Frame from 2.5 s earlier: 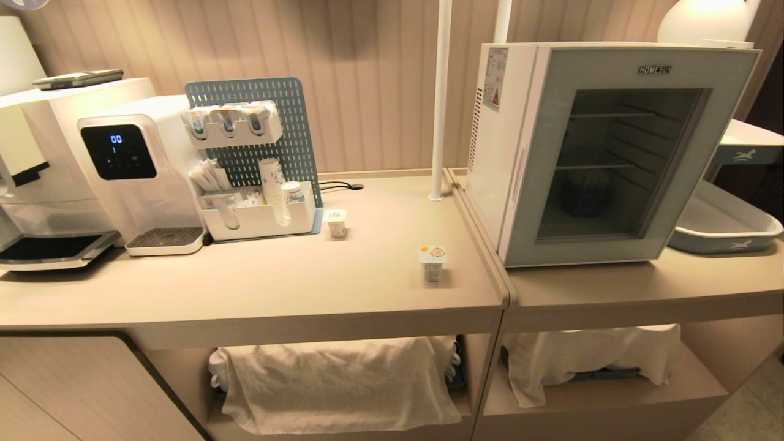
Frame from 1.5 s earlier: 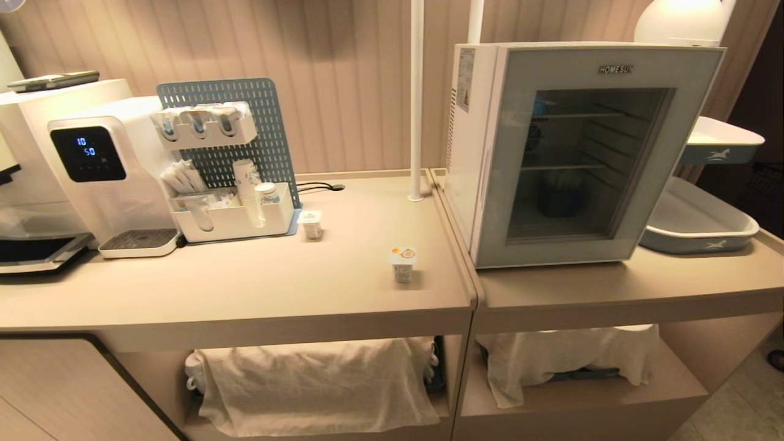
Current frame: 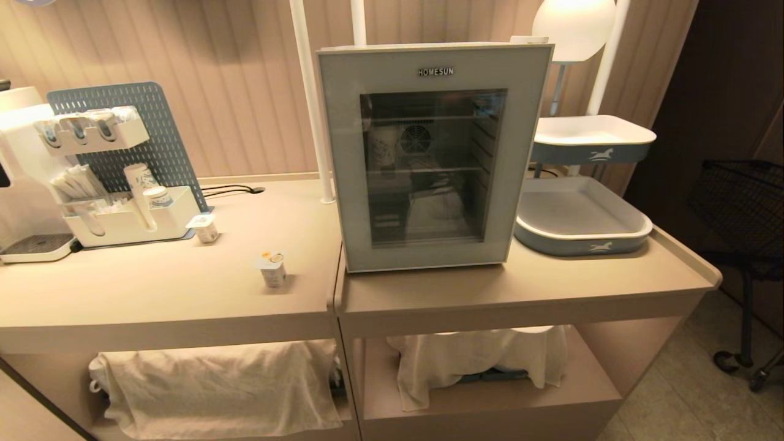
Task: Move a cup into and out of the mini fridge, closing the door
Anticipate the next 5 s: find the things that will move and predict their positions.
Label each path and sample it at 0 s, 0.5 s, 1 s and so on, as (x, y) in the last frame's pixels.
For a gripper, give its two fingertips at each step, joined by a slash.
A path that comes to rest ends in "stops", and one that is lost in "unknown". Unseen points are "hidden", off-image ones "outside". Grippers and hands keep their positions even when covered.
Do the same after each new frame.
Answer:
white yogurt cup with orange-marked lid: (272, 269) (265, 278) (258, 286) (251, 294) stops
robot's left gripper: outside outside outside outside outside (194, 143)/(193, 139) (276, 194)/(265, 199) (301, 214)/(310, 228) (313, 206)/(335, 223) (322, 196)/(350, 212) (327, 205)/(352, 218)

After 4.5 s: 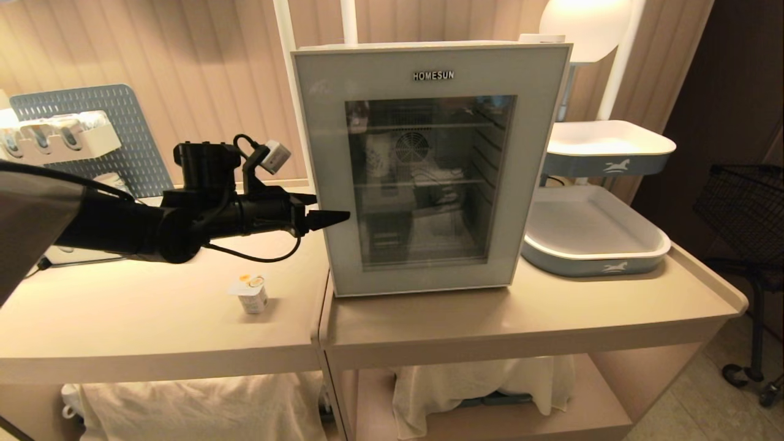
mini fridge glass door: (429, 178) (429, 178) (431, 182) (440, 195) (458, 215) (607, 247) (661, 237) (660, 222) (662, 214) stops
robot's left gripper: (322, 196)/(350, 212) (326, 204)/(351, 217) (331, 212)/(352, 225) (331, 226)/(344, 242) (376, 269)/(377, 324) (403, 294)/(431, 364) (241, 219)/(249, 219) outside outside outside outside

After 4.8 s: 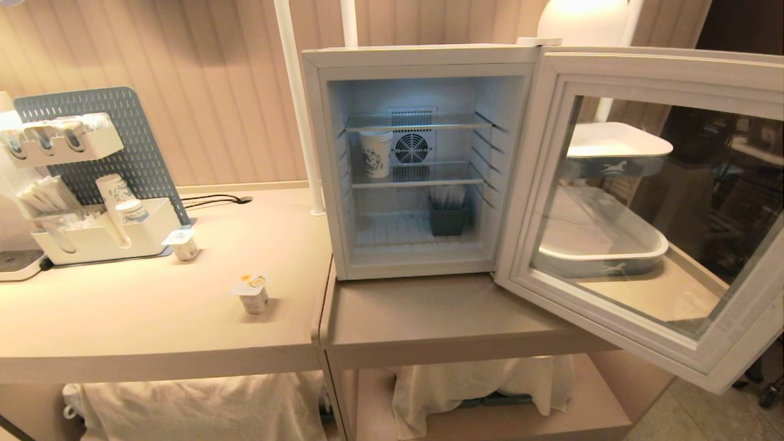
mini fridge glass door: (662, 214) (660, 218) (660, 218) (683, 217) (715, 208) (723, 194) (729, 181) (743, 176) (764, 176) (776, 176) (778, 176)
white yogurt cup with orange-marked lid: (251, 294) (251, 294) (251, 294) (273, 296) (318, 294) (361, 279) (399, 263) (436, 254) (477, 253) (503, 252) (508, 252)

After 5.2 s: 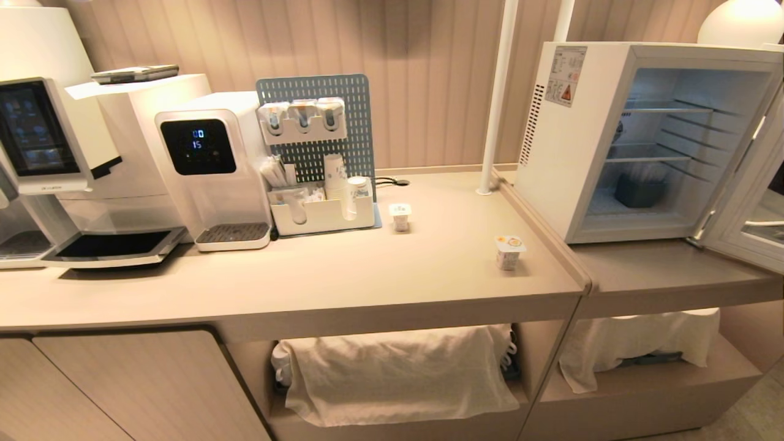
mini fridge glass door: (778, 176) (779, 177) (780, 178) (773, 225) (771, 238) stops
white yogurt cup with orange-marked lid: (508, 252) (512, 253) (516, 254) (526, 270) stops
robot's right gripper: outside outside outside outside outside outside (699, 311)/(711, 308) (574, 317)/(606, 307) (531, 295)/(568, 281) (517, 285)/(554, 272) (509, 272)/(545, 260)

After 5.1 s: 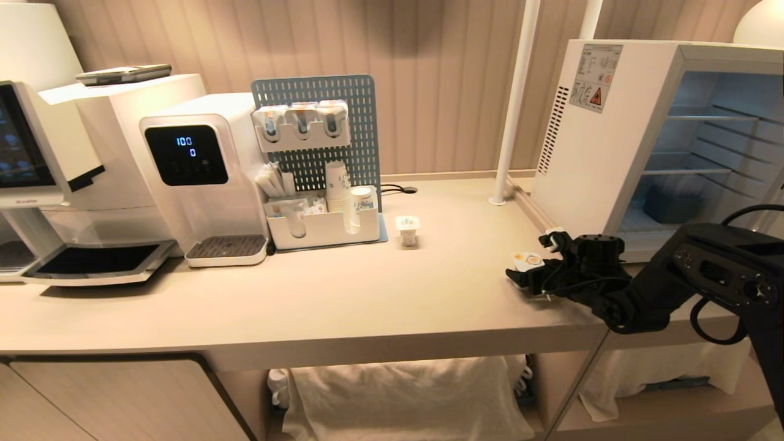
mini fridge glass door: (771, 238) (771, 238) (771, 238) (771, 238) (771, 238) (771, 238) (771, 238) (769, 232) (767, 227) (763, 239) (762, 258)
white yogurt cup with orange-marked lid: (527, 272) (523, 267) (538, 273) (626, 251) hidden hidden hidden hidden hidden hidden hidden
robot's right gripper: (507, 270)/(543, 258) (500, 267)/(522, 259) (518, 272)/(532, 267) (596, 246)/(616, 239) outside stops

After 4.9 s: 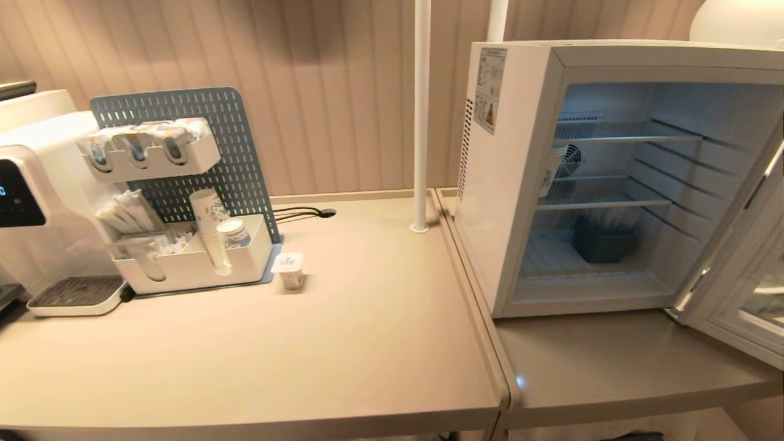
white yogurt cup with orange-marked lid: hidden hidden hidden hidden hidden (668, 314) (613, 275) (569, 259) (541, 255) stops
robot's right gripper: outside outside outside outside outside (649, 324)/(669, 317) (580, 272)/(599, 269) (539, 259)/(557, 258) (521, 259)/(537, 257) (516, 261)/(531, 260) (533, 266)/(550, 265)

